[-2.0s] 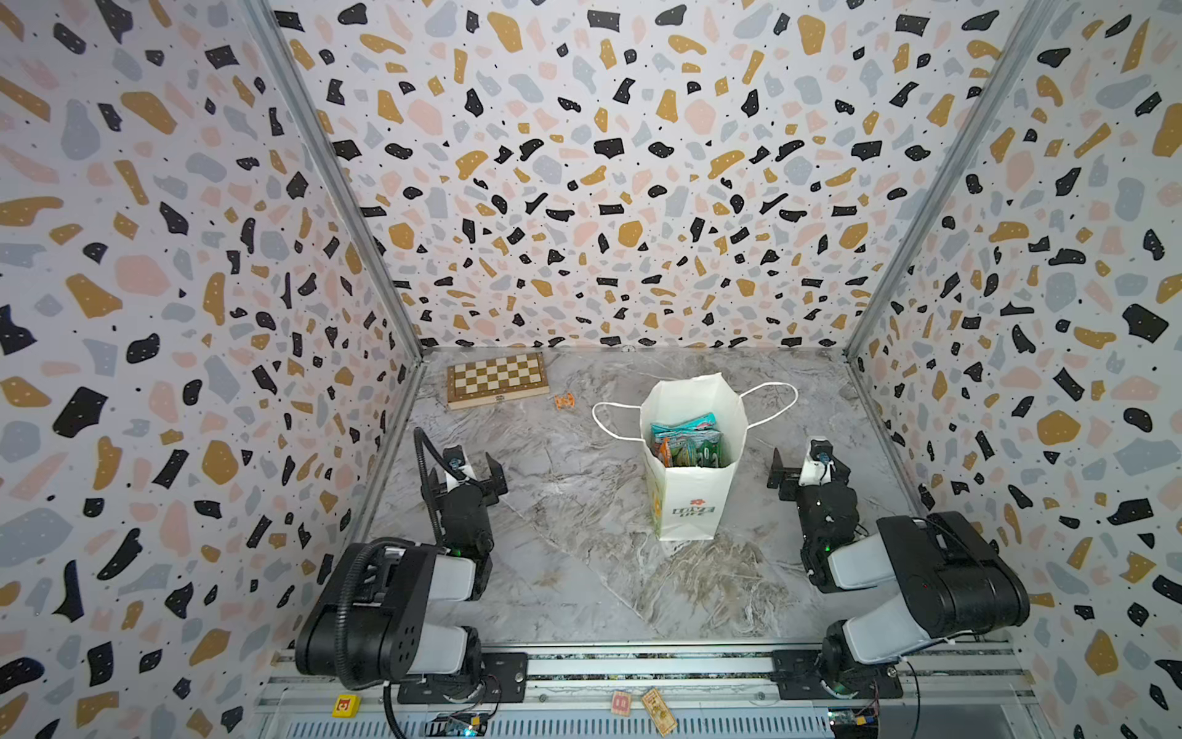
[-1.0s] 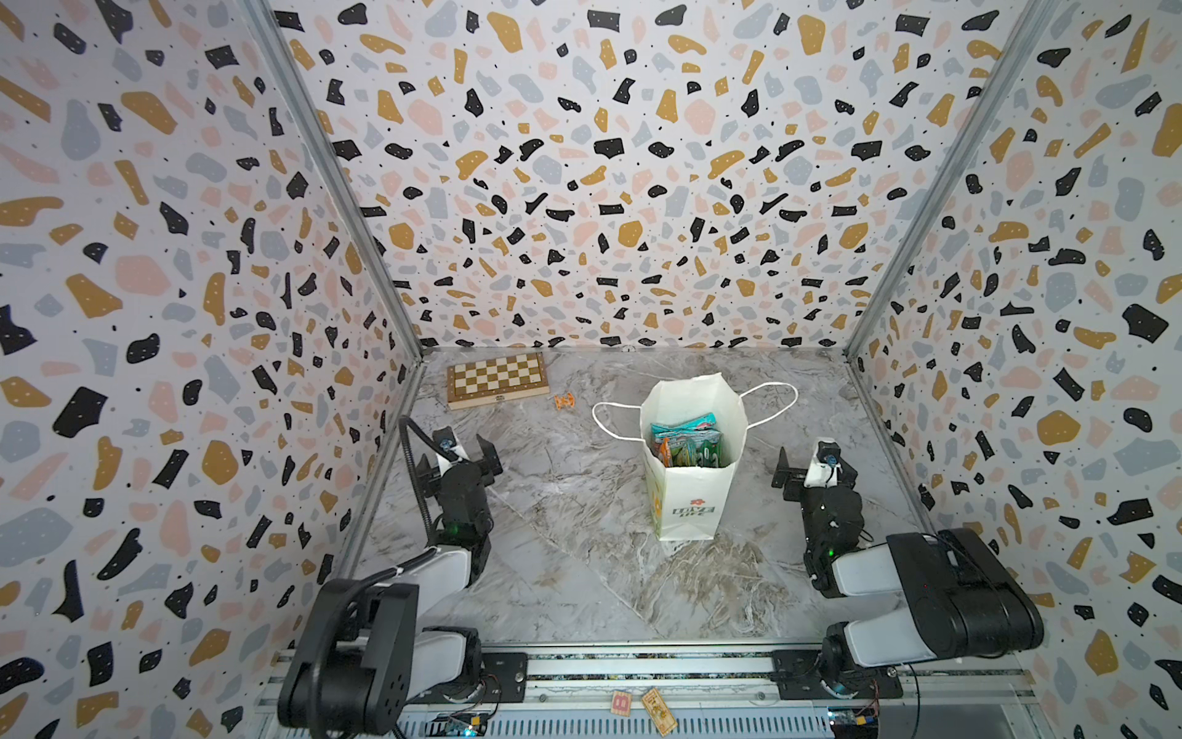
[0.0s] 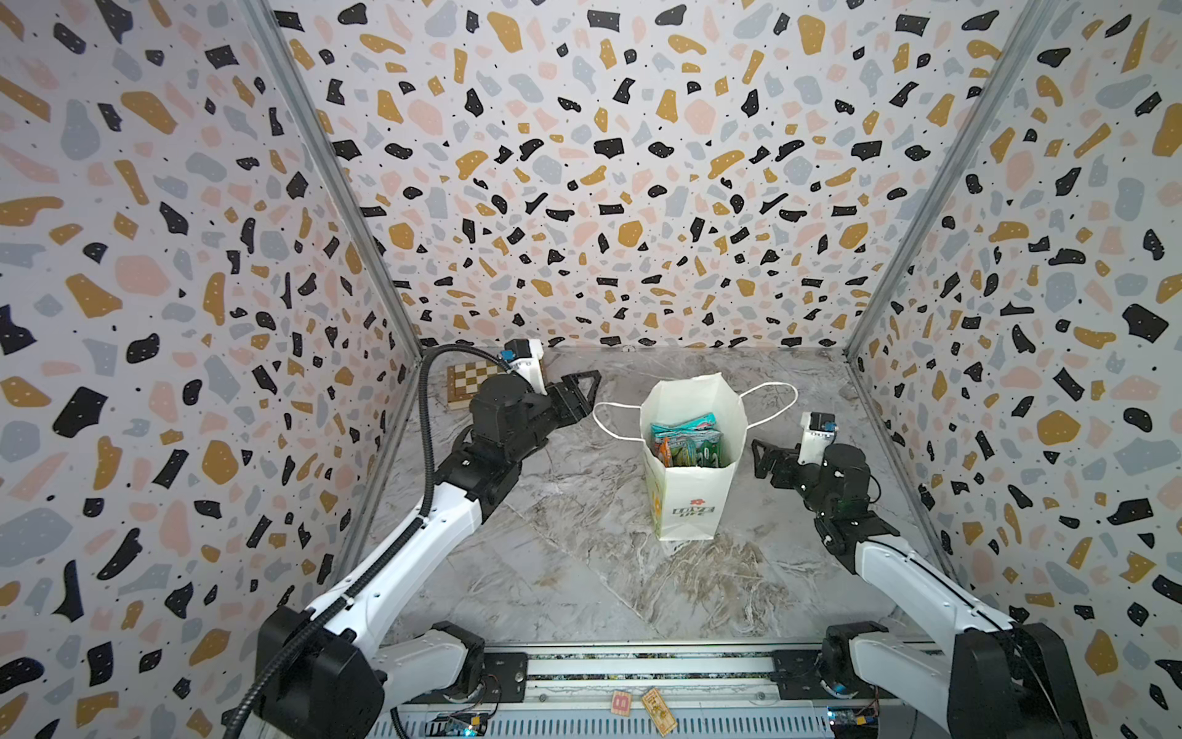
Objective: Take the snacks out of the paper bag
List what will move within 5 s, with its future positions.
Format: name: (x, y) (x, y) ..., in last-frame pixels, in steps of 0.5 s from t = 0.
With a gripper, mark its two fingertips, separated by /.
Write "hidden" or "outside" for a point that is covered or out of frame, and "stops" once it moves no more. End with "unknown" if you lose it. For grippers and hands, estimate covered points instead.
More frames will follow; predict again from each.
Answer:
white paper bag: (693, 458) (693, 458) (688, 458) (654, 454) (617, 440) (595, 434) (594, 435) (595, 437) (610, 446) (620, 459) (622, 472)
teal candy packet: (691, 443) (691, 443) (687, 443) (660, 440) (627, 428) (603, 422) (606, 426) (609, 434) (620, 445) (628, 454) (631, 460)
teal candy packet: (685, 432) (685, 432) (682, 432) (657, 431) (629, 418) (605, 413) (610, 420) (615, 427) (624, 438) (630, 450) (633, 458)
robot's left gripper: (574, 383)/(598, 375) (600, 397)/(617, 392) (617, 392)/(618, 391) (603, 358)/(605, 358) (600, 339)/(602, 339) (600, 354)/(602, 354) (627, 372)/(629, 372) (641, 387)/(642, 387) (649, 404)/(650, 405) (662, 418)/(664, 419) (646, 412)/(648, 413)
robot's right gripper: (755, 442)/(795, 447) (750, 448)/(790, 452) (731, 460)/(768, 461) (684, 484)/(714, 479) (626, 481)/(652, 472) (603, 476)/(627, 466) (587, 481)/(608, 470) (600, 496)/(625, 485) (680, 474)/(720, 472) (723, 451)/(766, 449) (673, 504)/(697, 477)

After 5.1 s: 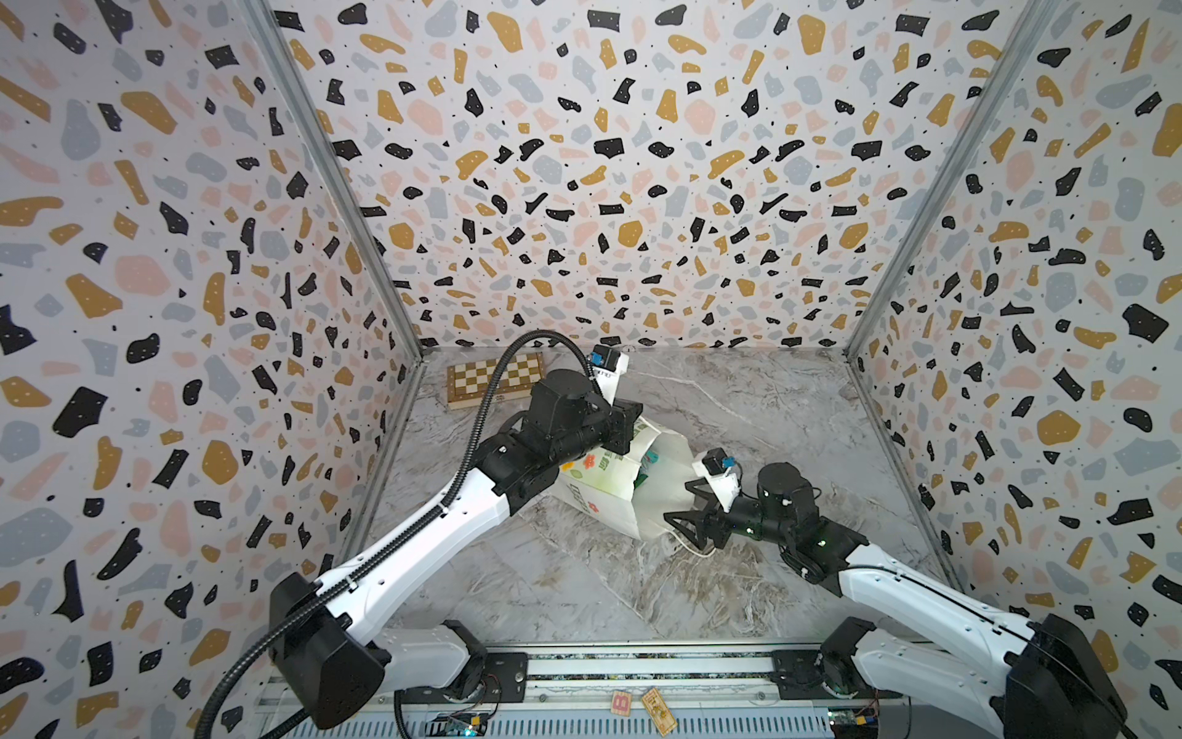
teal candy packet: (632, 462) (632, 460) (630, 460) (628, 460) (626, 460) (624, 460) (622, 460) (631, 457) (644, 454) (659, 453) (674, 452)
robot's right gripper: (665, 516)/(685, 488) (645, 526)/(658, 508) (644, 490)/(653, 482) (640, 471)/(647, 467) (640, 466)/(648, 462) (633, 463)/(643, 457) (637, 461)/(638, 460) (645, 470)/(646, 469) (655, 471)/(655, 471) (667, 473)/(668, 472) (698, 471)/(699, 470)

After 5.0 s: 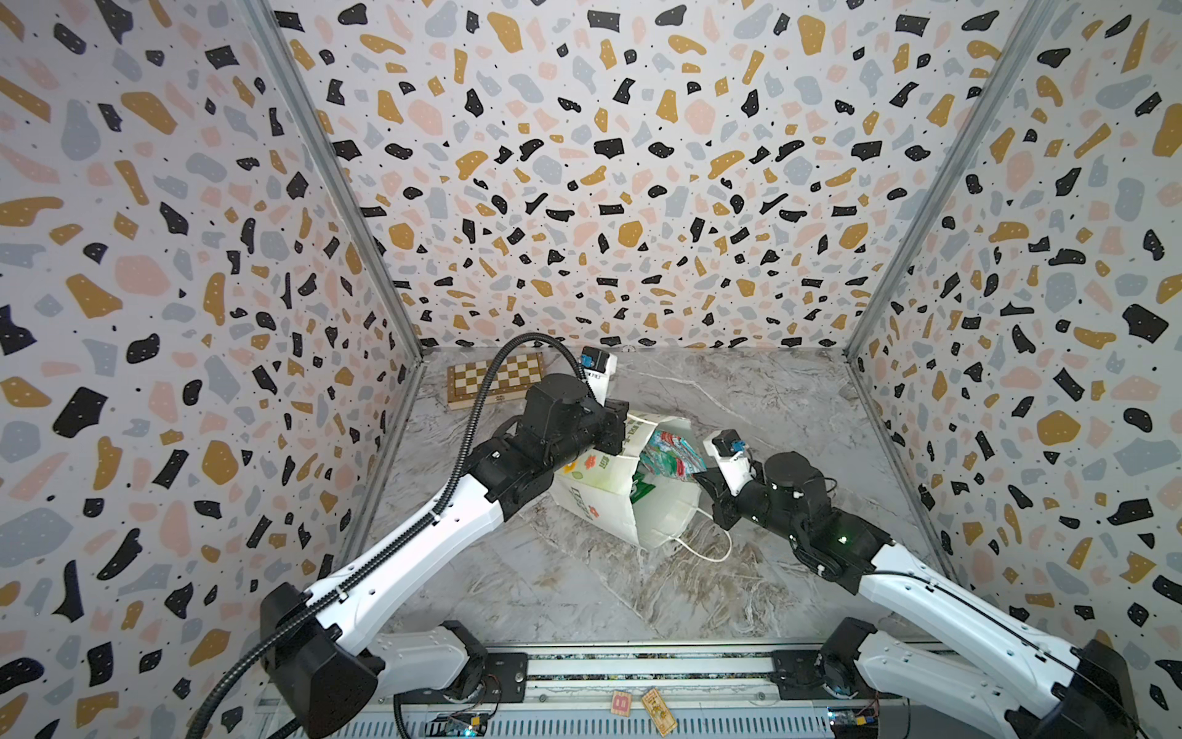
teal candy packet: (672, 453) (706, 435) (741, 421) (750, 411) (739, 402) stops
robot's right gripper: (695, 473)/(696, 472) (734, 449)/(736, 449) (794, 420)/(795, 420) (777, 423)/(778, 423) (753, 417)/(753, 417) (743, 413)/(743, 414) (745, 420)/(758, 429) (759, 408)/(777, 410) (712, 447)/(727, 433) (670, 496)/(681, 476) (657, 505)/(670, 486)

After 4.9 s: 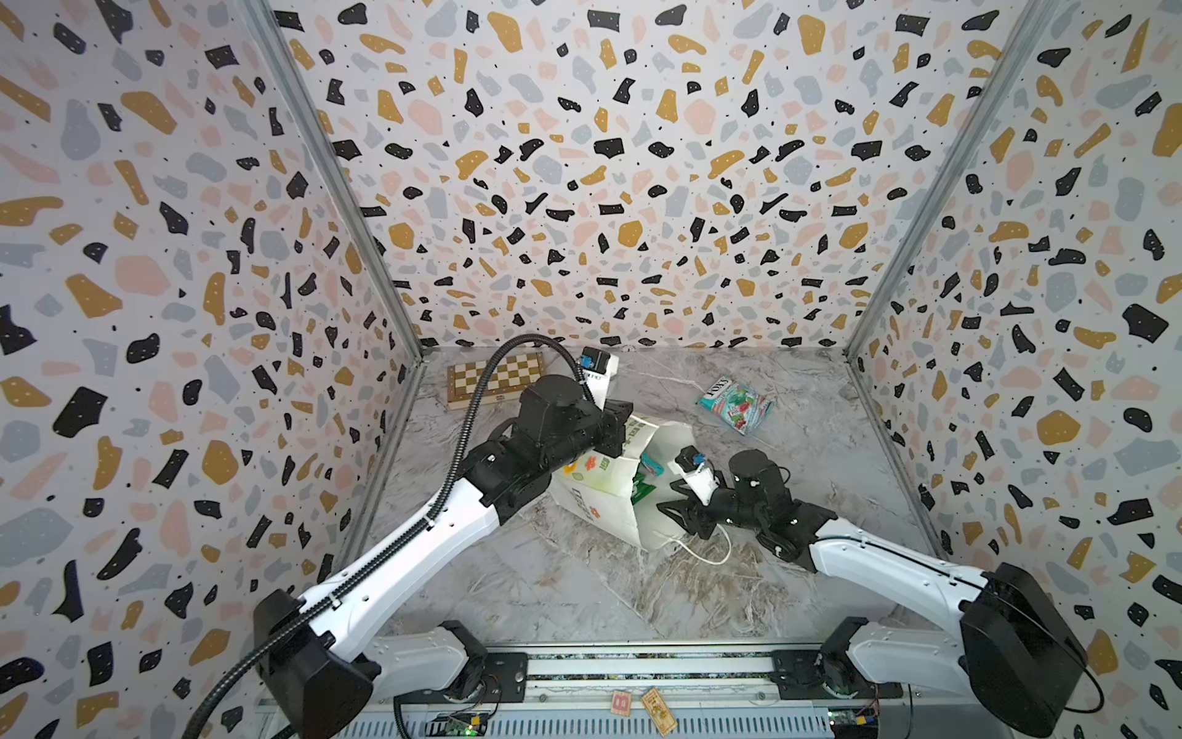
teal candy packet: (641, 464) (641, 464) (641, 464) hidden hidden hidden hidden (638, 461) (649, 459) (660, 457) (669, 469)
robot's right gripper: (658, 507)/(670, 488) (654, 494)/(669, 477) (653, 478)/(668, 463) (650, 471)/(663, 458) (647, 466)/(657, 455) (642, 461)/(654, 448) (644, 452)/(645, 451) (652, 456)/(653, 455) (669, 462)/(669, 461) (684, 467)/(685, 466) (699, 473)/(700, 472)

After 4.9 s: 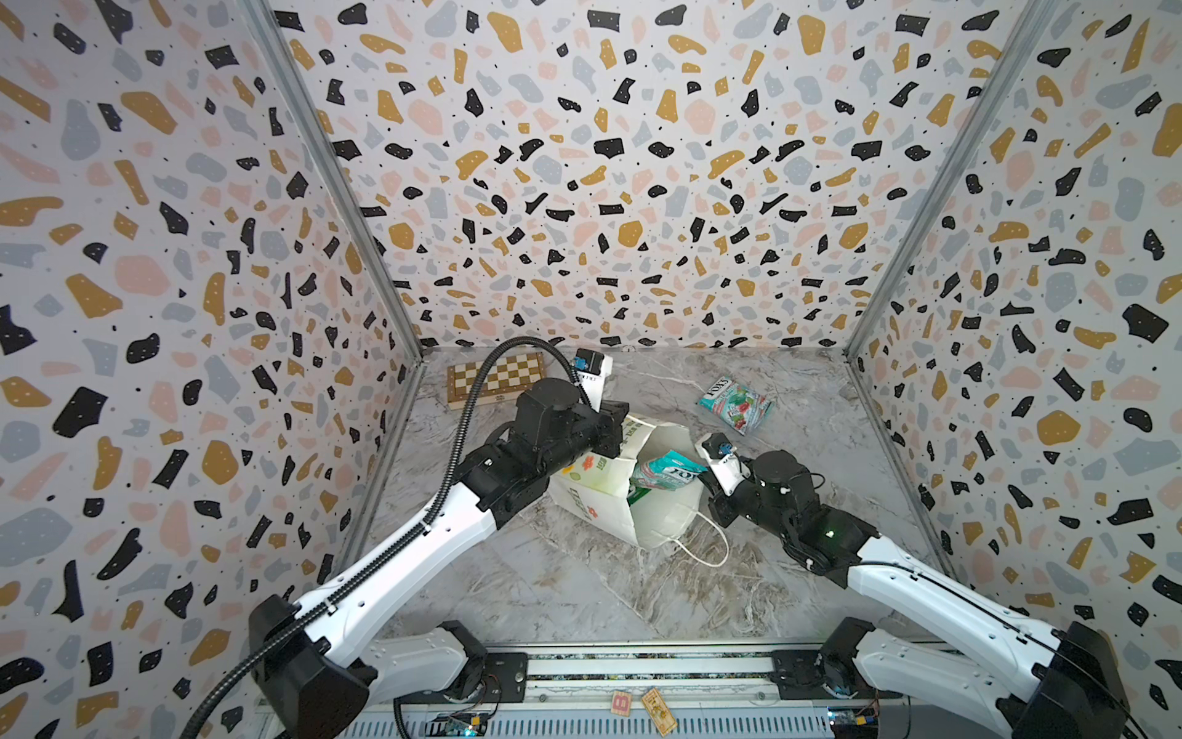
teal candy packet: (667, 469) (678, 469) (711, 436) (766, 401) (787, 404) (802, 421) (813, 434) (805, 433) (806, 437) stops
robot's right gripper: (695, 472)/(696, 472) (715, 457)/(716, 456) (743, 422)/(744, 422) (803, 399)/(804, 399) (812, 408)/(813, 408) (816, 451)/(817, 452) (813, 452)/(814, 453) (803, 451)/(804, 452) (801, 448)/(817, 462) (812, 437)/(839, 453) (754, 422)/(776, 421)

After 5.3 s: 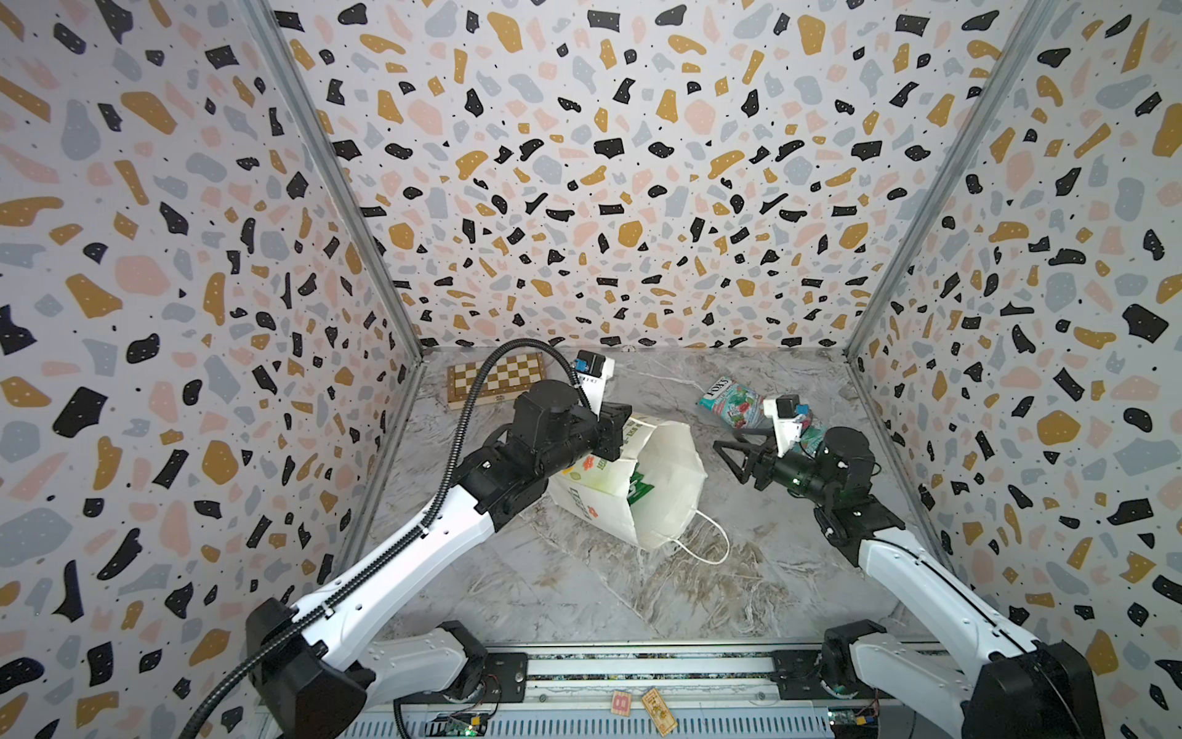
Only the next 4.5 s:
robot's right gripper: (715, 444)/(733, 433) (675, 495)/(686, 474) (646, 502)/(658, 487) (629, 487)/(642, 480) (622, 470)/(633, 470) (615, 462)/(626, 465) (610, 460)/(620, 464) (606, 456)/(615, 462) (609, 462)/(609, 462) (618, 466)/(619, 466)

